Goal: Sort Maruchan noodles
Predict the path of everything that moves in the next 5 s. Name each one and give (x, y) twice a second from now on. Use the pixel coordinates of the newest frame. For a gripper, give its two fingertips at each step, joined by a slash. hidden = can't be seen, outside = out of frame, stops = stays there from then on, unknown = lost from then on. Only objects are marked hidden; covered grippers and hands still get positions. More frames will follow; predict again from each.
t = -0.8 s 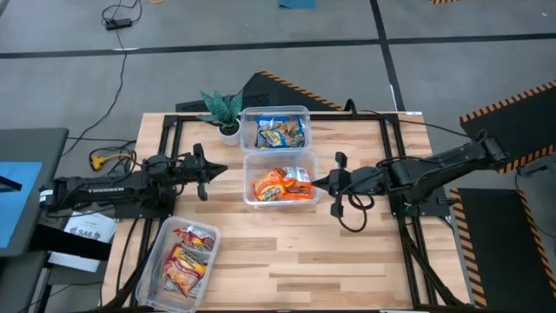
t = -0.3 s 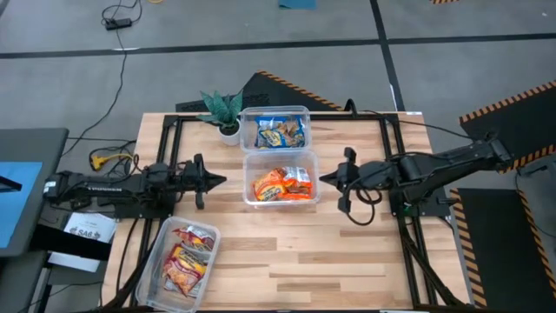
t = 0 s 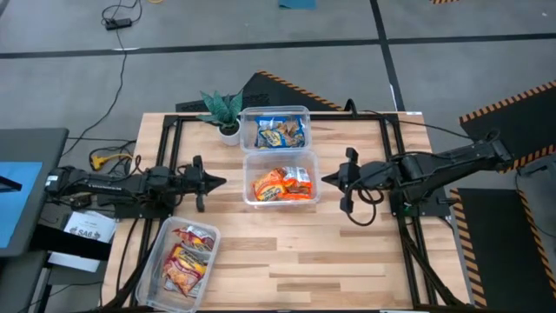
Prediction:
robot's left gripper: (226, 180)/(226, 180) (222, 183)/(222, 183) (218, 191)/(218, 191) stops
robot's right gripper: (323, 180)/(323, 179) (325, 183)/(325, 182) (325, 183)/(325, 183) (325, 184)/(325, 183) (329, 185)/(329, 184) (337, 179)/(337, 178) (345, 176)/(345, 176) stops

